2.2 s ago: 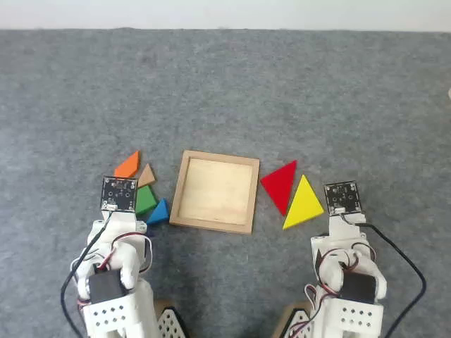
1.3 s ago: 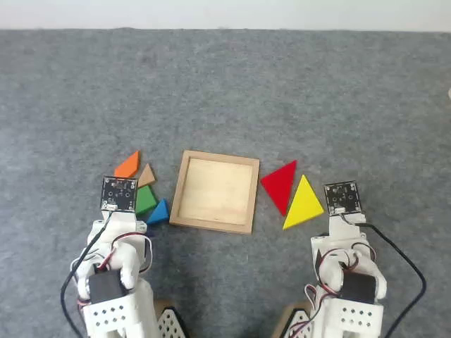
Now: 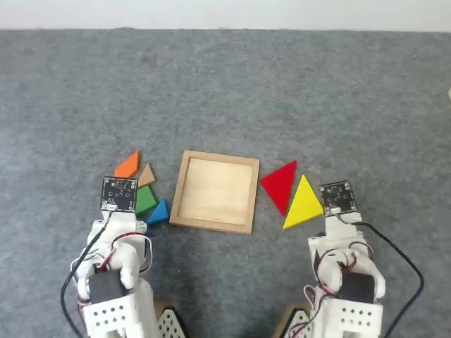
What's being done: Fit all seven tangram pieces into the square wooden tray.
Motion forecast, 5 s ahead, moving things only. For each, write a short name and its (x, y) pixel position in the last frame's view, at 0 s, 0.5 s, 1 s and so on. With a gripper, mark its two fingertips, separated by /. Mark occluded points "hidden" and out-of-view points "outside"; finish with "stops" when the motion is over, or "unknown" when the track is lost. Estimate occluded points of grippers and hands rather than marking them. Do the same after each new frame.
large yellow triangle: (303, 205) (303, 205) (303, 205) (303, 205) (304, 208) (310, 217) (314, 226) (316, 231) (313, 247) (310, 263) (310, 263)
right gripper: (329, 234)/(335, 233) (319, 220)/(325, 219) (309, 207)/(316, 205) (302, 196)/(309, 194) (302, 198)/(309, 197) (305, 208)/(312, 206) (308, 218)/(315, 216) (309, 224)/(316, 222) (311, 227)/(318, 225) (313, 234)/(320, 231) (314, 256)/(319, 251)

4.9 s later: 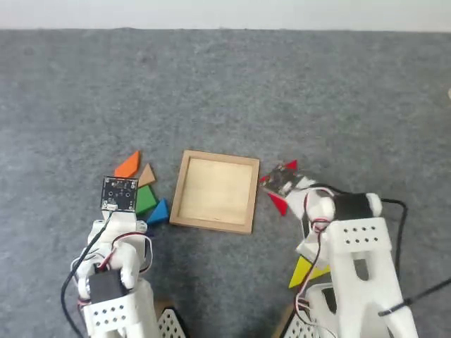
large yellow triangle: (310, 263) (310, 265) (310, 255) (310, 244) (309, 235) (309, 234) (310, 228) (314, 217) (316, 212) (315, 211) (311, 209)
right gripper: (315, 253)/(321, 248) (309, 268)/(314, 263) (311, 249)/(317, 244) (313, 230)/(319, 224) (313, 223)/(319, 218) (309, 254)/(314, 249) (309, 237)/(315, 232) (320, 214)/(327, 210) (321, 206)/(328, 203) (315, 208)/(322, 205) (309, 205)/(316, 203)

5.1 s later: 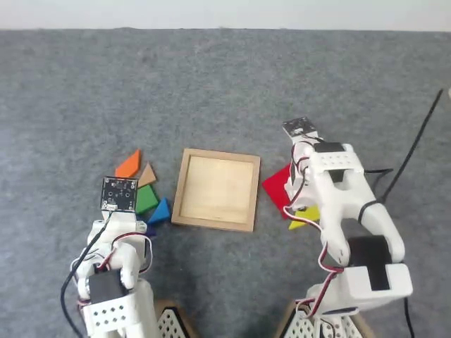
large yellow triangle: (310, 208) (308, 207) (305, 206) (301, 204) (303, 204) (311, 205) (314, 205) (315, 204) (315, 204) (318, 182) (318, 182)
right gripper: (307, 205)/(314, 202) (301, 204)/(308, 201) (295, 203)/(302, 200) (288, 202)/(295, 199) (275, 208)/(282, 203) (290, 205)/(297, 201) (301, 201)/(308, 200) (308, 198)/(315, 199) (317, 197)/(324, 199) (315, 199)/(324, 201) (316, 193)/(329, 195)

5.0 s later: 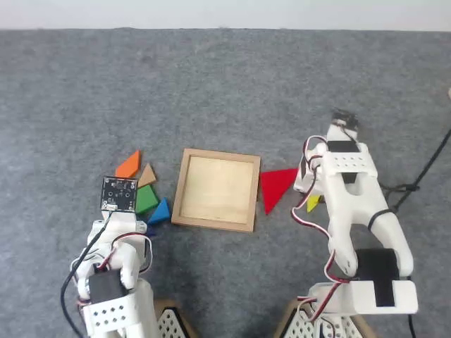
large yellow triangle: (318, 182) (317, 180) (316, 181) (312, 176) (307, 168) (307, 170) (307, 170) (306, 171) (303, 173) (299, 175) (249, 177)
right gripper: (316, 193)/(329, 195) (311, 186)/(329, 183) (307, 187)/(329, 180) (305, 182)/(327, 174) (302, 177)/(323, 166) (296, 180)/(316, 162) (299, 182)/(317, 161) (300, 182)/(317, 161) (297, 183)/(314, 163) (293, 184)/(310, 165) (241, 179)/(263, 169)

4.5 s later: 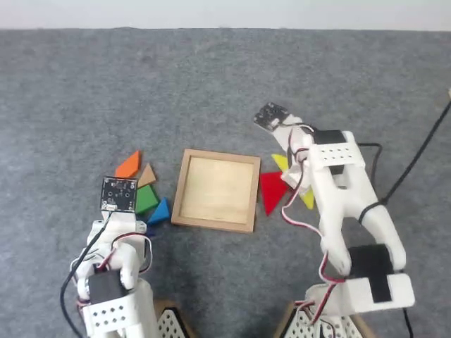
large yellow triangle: (299, 175) (249, 177) (217, 180) (212, 187) (206, 194) (200, 191) stops
right gripper: (293, 184)/(310, 165) (241, 179)/(263, 169) (210, 178)/(234, 173) (212, 183)/(235, 177) (213, 188)/(237, 182) (202, 192)/(225, 184) (204, 186)/(228, 177) (268, 168)/(291, 163) (263, 168)/(286, 166) (258, 168)/(281, 169) (257, 167)/(279, 171)

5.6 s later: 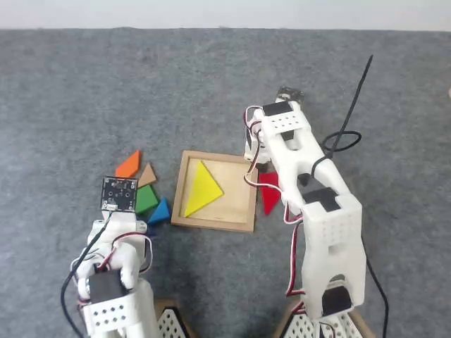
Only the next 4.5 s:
large red triangle: (276, 186) (274, 191) (273, 196) (276, 195) (282, 191) (285, 189) (284, 189) (285, 189) (283, 185) (276, 173)
right gripper: (258, 167)/(279, 173) (254, 174)/(276, 175) (251, 180)/(273, 177) (253, 193)/(274, 187) (263, 195)/(284, 188) (267, 189)/(288, 179) (260, 197)/(280, 181) (264, 198)/(284, 180) (269, 192)/(288, 175) (268, 181)/(287, 166)

